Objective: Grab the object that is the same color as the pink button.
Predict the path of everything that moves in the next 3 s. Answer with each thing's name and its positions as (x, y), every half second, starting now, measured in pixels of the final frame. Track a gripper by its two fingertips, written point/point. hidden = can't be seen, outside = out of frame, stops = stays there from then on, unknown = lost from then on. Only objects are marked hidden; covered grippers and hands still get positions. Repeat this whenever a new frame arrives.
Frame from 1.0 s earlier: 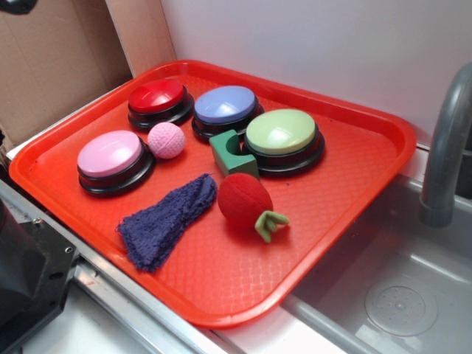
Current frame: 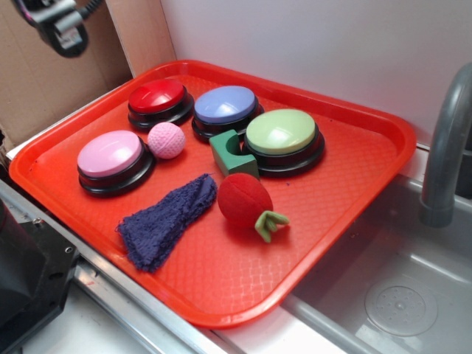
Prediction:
pink dimpled ball: (166, 140) (166, 140) (166, 140) (167, 140) (170, 141) (155, 119) (127, 81)
robot's right gripper: (47, 25)/(75, 46) (116, 70)/(134, 96) (150, 110)/(163, 141) (157, 126)/(170, 158) (163, 143)/(173, 166) (164, 145)/(174, 161) (134, 99)/(150, 111)

